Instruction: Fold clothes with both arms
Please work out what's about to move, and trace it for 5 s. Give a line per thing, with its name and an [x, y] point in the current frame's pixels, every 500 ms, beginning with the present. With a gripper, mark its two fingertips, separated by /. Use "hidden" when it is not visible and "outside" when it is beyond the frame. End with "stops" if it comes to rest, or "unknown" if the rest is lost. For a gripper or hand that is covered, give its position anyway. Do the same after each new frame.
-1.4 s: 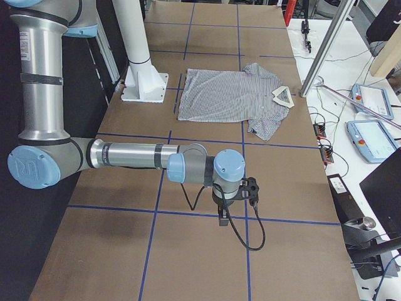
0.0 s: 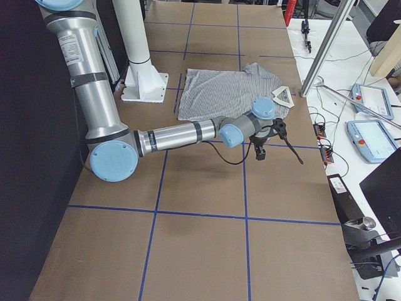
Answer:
robot's left gripper: outside/[246, 2] [254, 6]/[250, 12] [255, 10]/[252, 16] [255, 10]/[253, 15] [256, 10]/[253, 15] [256, 10]/[253, 15] [256, 9]/[253, 15] [256, 9]/[253, 14] [256, 10]/[253, 15] [256, 10]/[253, 15] [255, 16]/[253, 21]
robot's right gripper: [253, 141]/[258, 158] [259, 124]/[262, 139] [266, 125]/[269, 139] [265, 129]/[268, 142] [264, 133]/[267, 144] [265, 138]/[266, 142] [267, 134]/[267, 134] [266, 119]/[266, 119] [265, 103]/[265, 104] [266, 99]/[267, 103] [268, 97]/[271, 107]

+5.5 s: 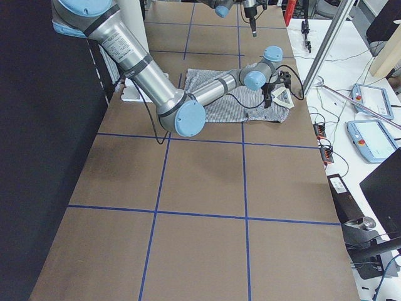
robot's left gripper: [254, 32]/[255, 37] [257, 48]/[259, 54] [256, 59]/[258, 66] [255, 60]/[257, 67] [255, 61]/[257, 68] [256, 63]/[257, 67] [257, 65]/[257, 65] [259, 62]/[259, 62] [261, 68]/[261, 69] [261, 79]/[261, 79] [262, 80]/[263, 81]
robot's right gripper: [263, 95]/[266, 108] [252, 95]/[254, 108] [250, 96]/[253, 109] stops

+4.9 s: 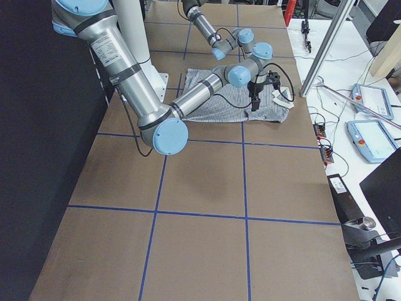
robot's left gripper: [262, 80]/[262, 81] [262, 79]/[264, 82] [252, 73]/[256, 78] [238, 53]/[240, 58] [233, 44]/[234, 50] [233, 44]/[234, 50] [233, 44]/[234, 50] [233, 44]/[234, 50] [232, 45]/[233, 51] [214, 52]/[217, 58] [191, 63]/[195, 69]
robot's right gripper: [250, 98]/[253, 111] [250, 98]/[253, 111] [245, 99]/[246, 112] [218, 99]/[217, 112] [196, 105]/[192, 117] [187, 110]/[183, 121] [185, 112]/[180, 123] [182, 117]/[181, 120] [181, 117]/[181, 117] [183, 111]/[182, 112] [184, 107]/[184, 108]

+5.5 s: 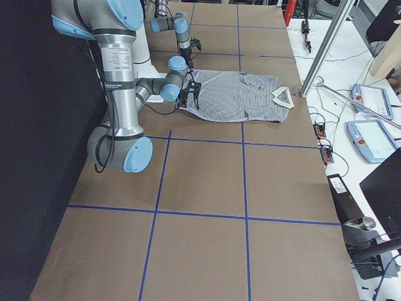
striped polo shirt: [235, 96] [235, 96] [235, 96] [235, 95] [232, 94] [223, 92] [219, 91] [222, 91] [225, 90] [230, 90] [234, 90]
robot's left gripper: [188, 66]/[192, 73] [188, 67]/[192, 73] [189, 69]/[191, 73] [189, 71]/[189, 71] [188, 65]/[188, 65] [175, 58]/[176, 58] [169, 54]/[169, 54] [188, 49]/[188, 49] [204, 49]/[205, 49] [224, 50]/[224, 50] [227, 47]/[227, 47]
robot's right gripper: [185, 107]/[185, 107] [186, 107]/[185, 107] [186, 107]/[186, 107] [186, 107]/[186, 107] [185, 105]/[185, 106] [175, 98]/[175, 98] [169, 94]/[169, 94] [191, 95]/[191, 96] [218, 97]/[218, 97] [235, 97]/[235, 97] [242, 96]/[242, 96]

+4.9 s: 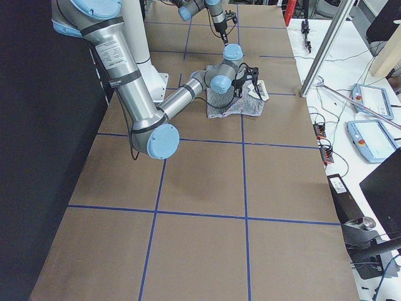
robot's left gripper: [227, 47]/[227, 48] [228, 45]/[228, 46] [233, 48]/[234, 49] [244, 57]/[244, 57] [249, 62]/[249, 62] [250, 62]/[250, 63] [249, 61]/[251, 64] [248, 57]/[251, 63] [246, 53]/[250, 59] stops
robot's right gripper: [241, 96]/[240, 96] [245, 96]/[245, 96] [251, 98]/[251, 99] [257, 105]/[257, 105] [260, 107]/[260, 108] [261, 107]/[261, 107] [260, 103]/[260, 109] [259, 98]/[258, 111] [238, 103]/[236, 115] [225, 106]/[222, 118] [220, 109]/[218, 120]

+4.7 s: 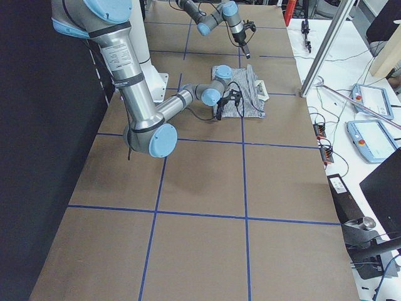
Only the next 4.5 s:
striped polo shirt: [238, 92] [237, 93] [236, 94] [232, 96] [211, 105] [198, 110] stops
robot's left gripper: [245, 53]/[248, 59] [245, 53]/[248, 59] [244, 53]/[248, 59] [243, 53]/[246, 59] [239, 56]/[242, 61] [232, 59]/[235, 64] [210, 67]/[215, 73] [195, 74]/[201, 80] [193, 75]/[199, 82] [195, 77]/[199, 82]
robot's right gripper: [222, 108]/[219, 120] [219, 111]/[217, 119] [216, 114]/[216, 115] [201, 116]/[201, 117] [169, 118]/[169, 119] [161, 112]/[159, 119] [184, 97]/[180, 111] [199, 89]/[195, 103] stops

